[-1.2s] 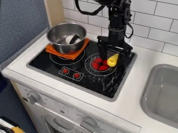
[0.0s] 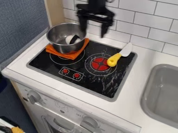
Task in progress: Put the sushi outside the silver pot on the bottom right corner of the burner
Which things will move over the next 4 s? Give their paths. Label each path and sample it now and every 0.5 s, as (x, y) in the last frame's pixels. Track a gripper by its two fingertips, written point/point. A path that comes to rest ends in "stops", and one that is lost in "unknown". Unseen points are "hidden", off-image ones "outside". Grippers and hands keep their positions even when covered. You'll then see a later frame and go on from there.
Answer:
white sushi with black band: (73, 40) (73, 40) (73, 39) (73, 37) (66, 38) (73, 42) (87, 49) (102, 68) (105, 78)
silver pot: (67, 38) (67, 38) (69, 37) (72, 35) (68, 35) (67, 36) stops
black robot gripper: (83, 32)/(102, 37) (60, 28)/(78, 32) (62, 34)/(80, 38) (63, 38)/(82, 42) (58, 40)/(75, 42) (65, 44)/(81, 47) (80, 50)/(96, 55) (94, 68)/(111, 75) (97, 80)/(114, 86)

